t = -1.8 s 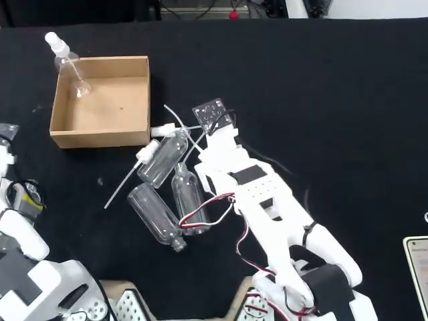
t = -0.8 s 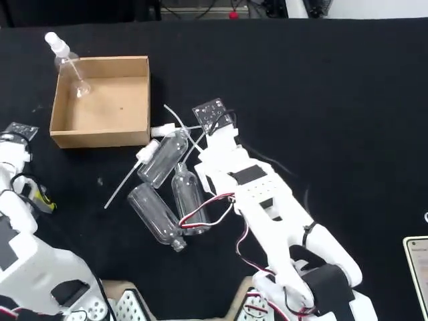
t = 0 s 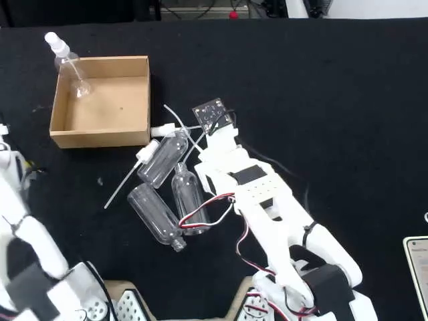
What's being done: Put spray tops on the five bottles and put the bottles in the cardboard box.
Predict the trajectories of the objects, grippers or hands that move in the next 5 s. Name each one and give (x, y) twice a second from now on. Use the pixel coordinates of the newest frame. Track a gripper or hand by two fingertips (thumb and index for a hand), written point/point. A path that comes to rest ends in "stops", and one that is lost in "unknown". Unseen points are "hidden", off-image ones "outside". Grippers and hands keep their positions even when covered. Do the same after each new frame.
clear plastic bottle: (15, 182) (64, 193) (75, 199) (80, 205) stops
white spray top with tube: (196, 142) (196, 142) (195, 142) (219, 134) (233, 151) (243, 173) (250, 192) (249, 190) (249, 185) stops
left gripper: (9, 169)/(33, 164) (49, 163)/(76, 158) (60, 170)/(87, 163) (64, 177)/(91, 170) stops
right gripper: (206, 160)/(214, 154) (206, 160)/(214, 154) (205, 161)/(213, 154) (227, 155)/(236, 150) (244, 170)/(252, 164) (258, 191)/(265, 183) (269, 208)/(276, 198) (272, 202)/(276, 192) (276, 195)/(279, 184) (272, 195)/(276, 185) (272, 196)/(276, 186)

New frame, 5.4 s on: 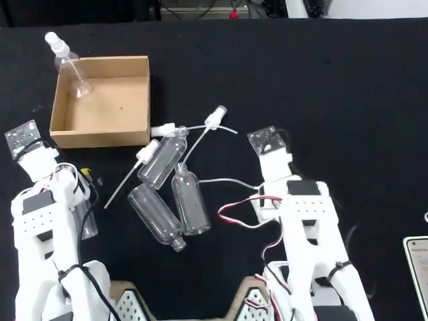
white spray top with tube: (247, 187) (246, 183) (271, 158) (268, 162) (276, 165) (279, 159) (268, 147) (265, 146) stops
right gripper: (270, 198)/(275, 188) (268, 194)/(273, 184) (278, 174)/(288, 168) (277, 173)/(295, 165) (274, 173)/(291, 169) (264, 167)/(277, 171) (252, 156)/(263, 164) stops

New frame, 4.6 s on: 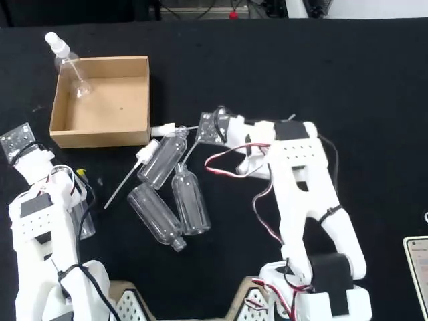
white spray top with tube: (265, 146) (265, 146) (265, 146) (265, 146) (266, 149) (272, 160) (276, 171) (276, 172) (276, 173) (279, 164) (282, 150)
right gripper: (247, 155)/(260, 163) (249, 156)/(261, 164) (249, 155)/(260, 163) (250, 155)/(259, 164) (251, 156)/(258, 165) (256, 158)/(256, 168) (263, 160)/(257, 170) (262, 160)/(257, 170) (262, 163)/(257, 173) (265, 149)/(259, 159) (270, 130)/(261, 138)

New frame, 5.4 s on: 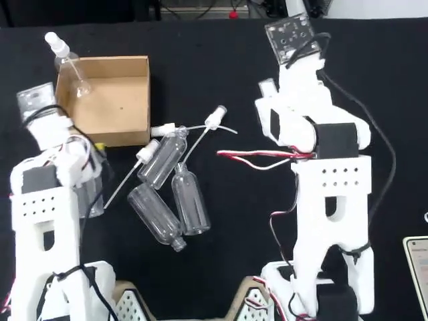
clear plastic bottle: (87, 181) (124, 181) (126, 179) (128, 178) (142, 179) (160, 182) stops
white spray top with tube: (280, 125) (276, 122) (244, 103) (212, 84) (199, 77) (191, 74) (183, 88) (178, 100) (184, 106) (184, 133) (174, 153)
left gripper: (72, 148)/(104, 144) (119, 146)/(151, 151) (121, 149)/(154, 153) (123, 151)/(157, 155) (140, 151)/(173, 157) (160, 149)/(193, 159) stops
right gripper: (278, 94)/(265, 99) (280, 85)/(262, 86) (256, 68)/(234, 67) (231, 51)/(205, 49) (219, 45)/(192, 43) (210, 42)/(184, 39) (201, 55)/(176, 54) (196, 66)/(170, 66) (202, 72)/(176, 74) (204, 100)/(180, 103) (194, 119)/(170, 126)

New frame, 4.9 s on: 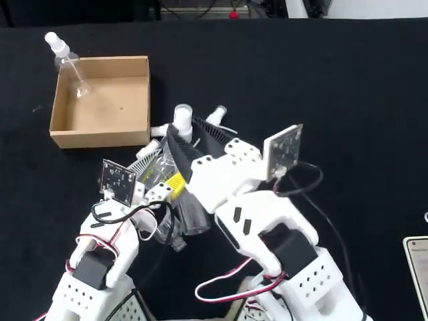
white spray top with tube: (174, 151) (175, 161) (173, 159) (169, 163) (168, 162) (167, 162) (166, 168) (167, 170) (170, 167) (170, 167) (165, 168)
right gripper: (193, 118)/(169, 124) (198, 126)/(174, 134) (192, 124)/(170, 133) (186, 130)/(165, 138) (184, 129)/(163, 138) (181, 130)/(161, 138) (182, 135)/(162, 141) (186, 134)/(163, 142) (201, 123)/(167, 140) (206, 122)/(197, 128) (185, 126)/(178, 130)

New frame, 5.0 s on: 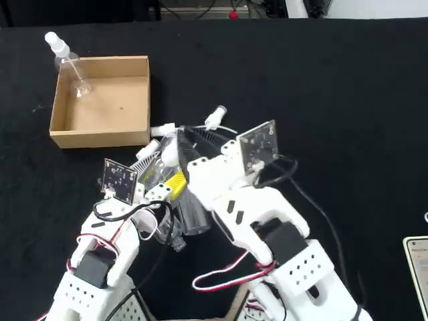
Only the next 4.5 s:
clear plastic bottle: (160, 183) (160, 183) (160, 183) (157, 173) (107, 136) (97, 112) (98, 88) (101, 77) (106, 82) (115, 77)
white spray top with tube: (165, 168) (167, 167) (168, 167) (163, 158) (106, 122) (95, 97) (96, 70) (100, 61) (106, 68) (115, 62)
left gripper: (160, 151)/(192, 160) (160, 150)/(192, 160) (160, 150)/(192, 160) (153, 139)/(187, 148) (91, 103)/(131, 102) (78, 79)/(116, 76) (80, 58)/(114, 52) (86, 50)/(116, 45) (92, 58)/(120, 54) (102, 52)/(130, 48)
right gripper: (185, 126)/(178, 130) (199, 118)/(189, 123) (233, 108)/(225, 112) (238, 140)/(229, 142) (238, 142)/(229, 144) stops
human hand: outside outside outside outside outside outside outside (50, 313)/(40, 298) (66, 292)/(56, 278) (91, 278)/(83, 264)

